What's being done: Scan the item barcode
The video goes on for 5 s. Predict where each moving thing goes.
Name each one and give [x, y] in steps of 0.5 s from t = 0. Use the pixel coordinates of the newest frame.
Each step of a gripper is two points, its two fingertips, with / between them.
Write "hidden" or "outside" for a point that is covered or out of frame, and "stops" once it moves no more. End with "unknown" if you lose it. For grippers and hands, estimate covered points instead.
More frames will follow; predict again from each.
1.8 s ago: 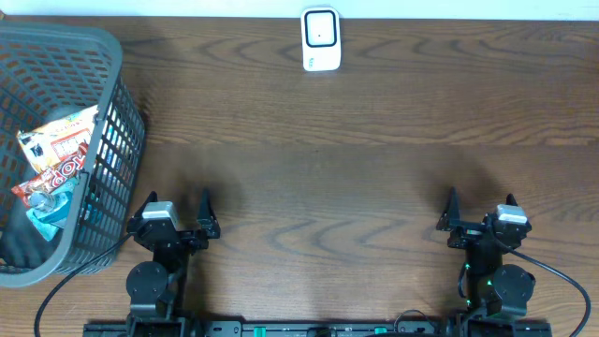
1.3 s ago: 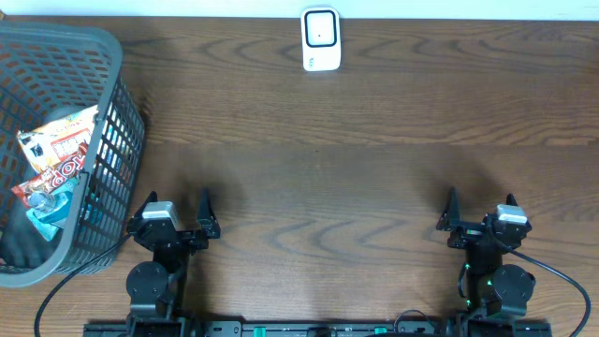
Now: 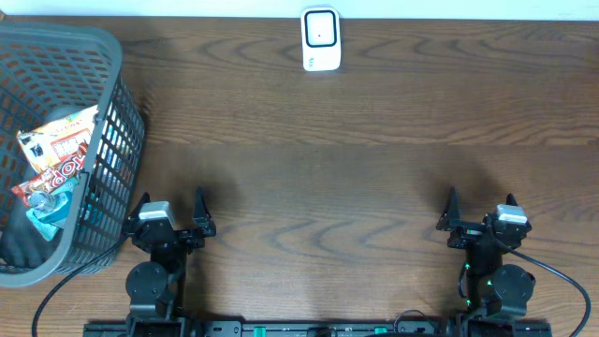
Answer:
robot's left gripper: [149, 194]/[198, 189] [169, 198]/[216, 199] [178, 181]/[227, 188] [174, 184]/[225, 189] [180, 178]/[228, 174] [121, 112]/[181, 99] [22, 170]/[31, 108] [36, 219]/[28, 159] [40, 232]/[24, 182] [41, 230]/[42, 184] [53, 239]/[58, 195]

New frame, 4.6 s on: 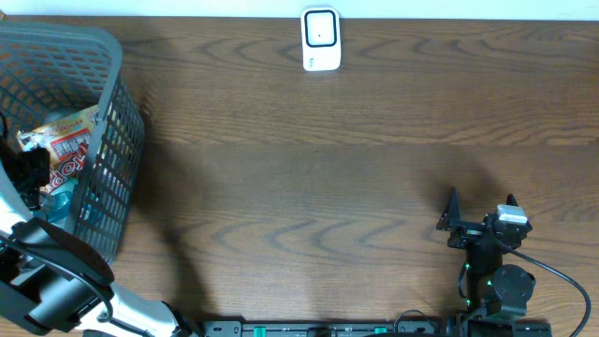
blue mouthwash bottle: [54, 206] [54, 206] [54, 206] [54, 206] [41, 190] [40, 154] [109, 128] [228, 128] [300, 146] [319, 158] [314, 161]
robot's left gripper: [42, 231]/[46, 186] [54, 241]/[60, 197] [52, 221]/[53, 207] [54, 226]/[55, 210] [29, 210]/[26, 191] [3, 169]/outside [95, 144]/[91, 125] [218, 126]/[226, 110] [296, 137]/[310, 129] [306, 148]/[322, 147] [297, 152]/[313, 144]

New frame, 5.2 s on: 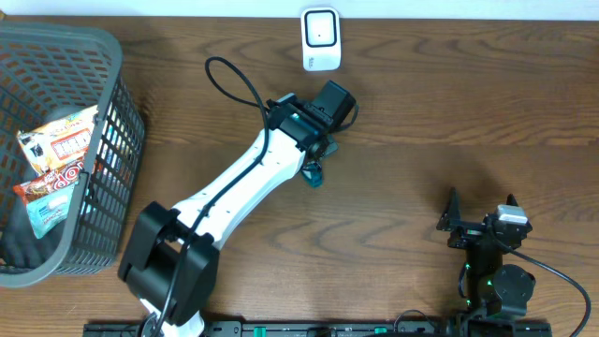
red candy bar: [55, 179] [55, 179] [55, 179] [55, 179] [55, 179] [55, 179] hidden hidden hidden [35, 127] [138, 75]
robot's left gripper: [294, 155]/[313, 145] [288, 162]/[321, 144] [272, 135]/[320, 117] [59, 114]/[96, 60] [27, 181]/[38, 127] [60, 192]/[68, 146] [60, 193]/[66, 153] [75, 189]/[77, 183] [67, 181]/[67, 179] [29, 138]/[29, 136] [171, 76]/[172, 75]

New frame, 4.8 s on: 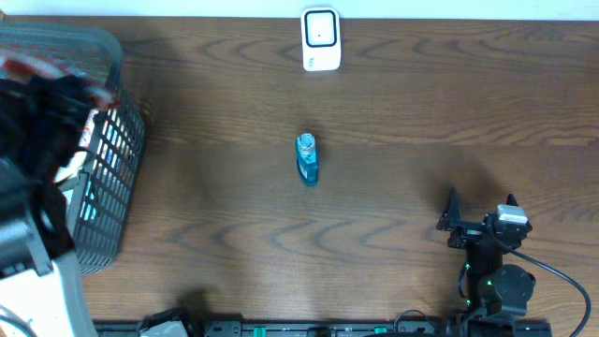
blue mouthwash bottle: [307, 159] [307, 159] [307, 159] hidden hidden hidden hidden [325, 152] stops
red candy bar: [54, 77] [264, 73] [356, 110] [350, 128] hidden hidden [359, 144] [362, 164] [358, 178] [341, 181] [341, 181]
robot's left gripper: [84, 82]/[85, 80] [285, 93]/[287, 93] [352, 128]/[354, 128] [342, 145]/[344, 145] [350, 152]/[352, 153] [346, 151]/[348, 152] [348, 161]/[349, 162] [357, 174]/[360, 175] [357, 188]/[359, 189] [352, 194]/[368, 202] [342, 196]/[367, 209]

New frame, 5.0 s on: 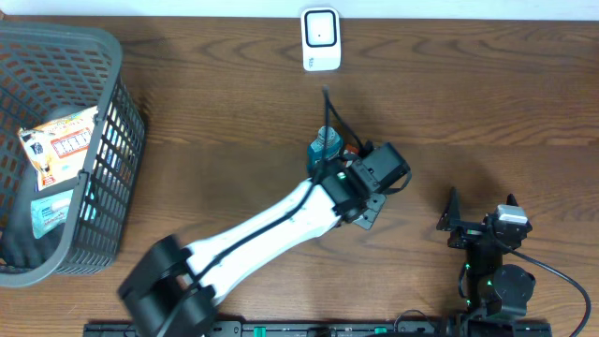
light teal wipes packet: [58, 212] [58, 212] [58, 212] hidden [58, 212] [58, 212] hidden hidden hidden [50, 130] [150, 84]
robot's left gripper: [342, 196]/[367, 209] [292, 172]/[331, 185] [220, 126]/[266, 124] [43, 105]/[88, 64] [18, 184]/[26, 140] [44, 214]/[53, 175] [68, 230]/[72, 193] [71, 220]/[71, 215] [69, 222]/[70, 219] [34, 132]/[33, 127] [167, 95]/[171, 92]

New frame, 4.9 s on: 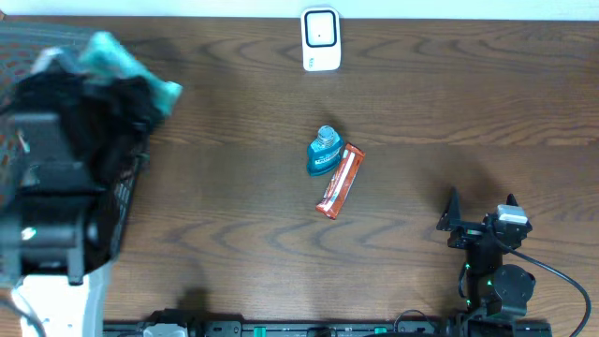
light teal wipes packet: [129, 75] [231, 123] [243, 141] [270, 147] [283, 154] [278, 164] stops
robot's left gripper: [141, 89]/[144, 85] [224, 125]/[229, 123] [235, 147]/[239, 146] [265, 150]/[269, 149] [284, 164]/[288, 163] [268, 175]/[299, 167] [249, 149]/[295, 136] [185, 106]/[237, 86] [52, 76]/[102, 32] outside/[1, 90] [43, 155]/[42, 109]

